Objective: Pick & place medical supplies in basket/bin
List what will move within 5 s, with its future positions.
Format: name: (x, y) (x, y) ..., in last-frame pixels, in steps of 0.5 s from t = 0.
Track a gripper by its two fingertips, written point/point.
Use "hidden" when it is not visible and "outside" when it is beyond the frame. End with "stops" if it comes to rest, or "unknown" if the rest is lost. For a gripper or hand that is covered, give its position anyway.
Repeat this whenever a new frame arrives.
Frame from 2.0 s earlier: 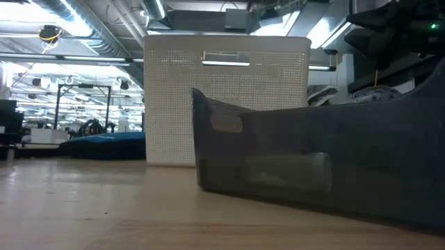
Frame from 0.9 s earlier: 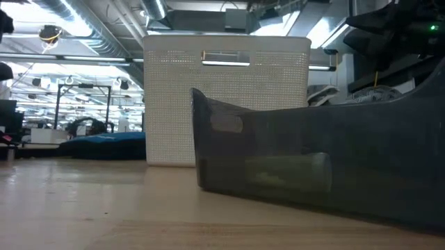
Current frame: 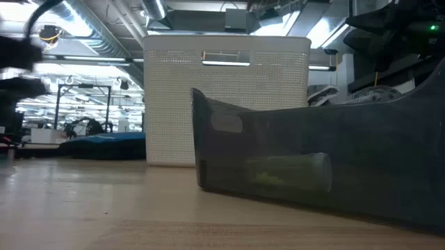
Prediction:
translucent blue pill bottle: hidden (31, 160) (30, 160) (29, 160) (32, 155) (79, 81) (177, 41) (262, 75) (330, 172) stops
robot's left gripper: outside (72, 85)/(66, 84) (71, 129)/(44, 133) (65, 162)/(35, 171) (55, 178)/(40, 183) (93, 103)/(82, 99) (212, 8)/outside (294, 59)/(292, 53) (319, 89)/(317, 78) (173, 81)/(150, 70) outside

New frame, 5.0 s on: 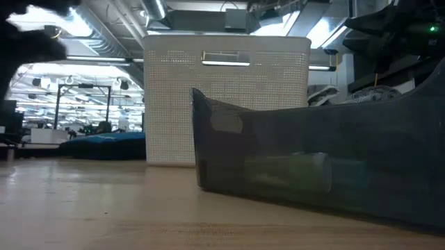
pink pill bottle with white cap: hidden hidden hidden hidden hidden hidden (120, 87) (211, 38) (296, 18) (308, 93) (299, 167)
robot's left gripper: outside outside outside outside outside outside (56, 123)/(35, 121) (238, 30)/(232, 24) outside (326, 44)/(325, 36) (330, 23)/(330, 6)

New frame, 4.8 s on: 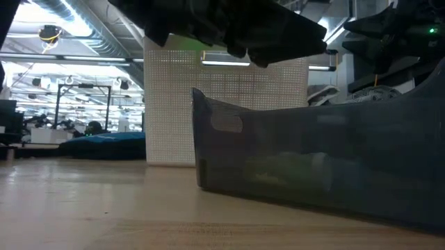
gray patterned hospital gown: (355, 121) (355, 121) (355, 121) (355, 121) (355, 121) (355, 121) (351, 126) (348, 129) (348, 129) (348, 126) (351, 112)
white perforated basket: (227, 101) (227, 101) (227, 101) (227, 101) (227, 101) (227, 101) (227, 101) (221, 101) (218, 101) stops
robot's left gripper: (325, 48)/(325, 36) outside outside (217, 18)/(211, 15) (216, 15)/(209, 11) (212, 10)/(202, 5) (211, 13)/(200, 8) (211, 13)/(200, 9) (209, 13)/(197, 8) (208, 13)/(195, 7) (207, 8)/(194, 2)
robot's right gripper: (344, 30)/(342, 46) (345, 29)/(347, 44) (360, 1)/(358, 20) (339, 17)/(353, 20) (350, 47)/(364, 45) (368, 97)/(378, 93) (357, 141)/(366, 140) (348, 161)/(363, 161) (353, 171)/(353, 171) (346, 150)/(346, 150) (345, 112)/(346, 113)

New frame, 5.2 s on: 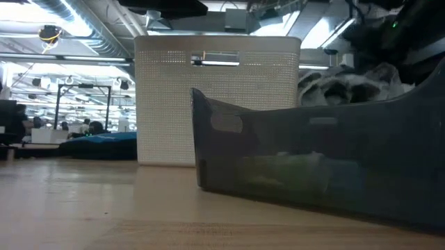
gray patterned hospital gown: (352, 104) (350, 73) (338, 47) (315, 15) (282, 4) (250, 5) (229, 17) (210, 40) (217, 62) (215, 78) (212, 94)
robot's left gripper: (207, 8)/(194, 2) (214, 5)/(205, 2) (216, 9)/(211, 7) (222, 5)/(225, 7) (224, 6)/(229, 4) outside outside (191, 2)/(192, 3) (210, 54)/(210, 54) (202, 75)/(202, 75) (198, 97)/(198, 97)
robot's right gripper: (348, 96)/(348, 96) (346, 38)/(346, 38) (342, 1)/(342, 1) outside outside outside outside outside (212, 12)/(212, 12) (212, 68)/(212, 69) (219, 86)/(219, 86)

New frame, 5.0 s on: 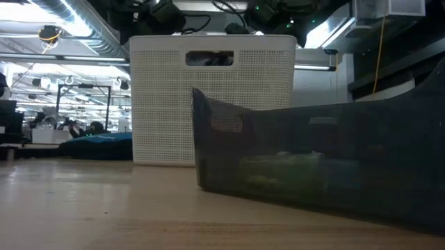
gray patterned hospital gown: (212, 94) (210, 96) (210, 94) (210, 95) (210, 96) (210, 96) (210, 97) (210, 97) (213, 107) (216, 113) (217, 113)
robot's left gripper: (198, 97)/(198, 97) (197, 93)/(197, 95) (187, 72)/(186, 73) (189, 42)/(186, 39) (181, 61)/(177, 59) (189, 55)/(186, 52) outside (198, 26)/(195, 21) (199, 88)/(198, 87) (203, 89)/(202, 88) (191, 5)/(189, 0)
robot's right gripper: (219, 86)/(219, 86) (215, 84)/(219, 91) (218, 63)/(227, 81) (223, 61)/(233, 78) (228, 43)/(237, 60) (228, 16)/(235, 35) (226, 23)/(233, 43) (216, 24)/(222, 48) (220, 92)/(231, 106) (221, 90)/(231, 103) outside/(219, 15)

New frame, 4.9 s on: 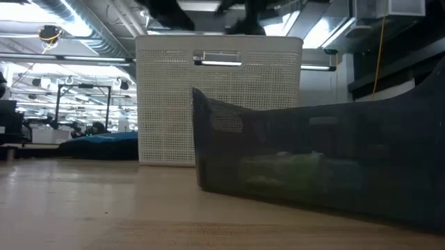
robot's left gripper: (194, 28)/(194, 26) outside outside outside outside outside (115, 21)/(112, 15) (123, 76)/(124, 74) stops
robot's right gripper: (215, 20)/(222, 40) outside outside outside outside outside outside (392, 50)/(365, 62) (388, 56)/(363, 67) stops

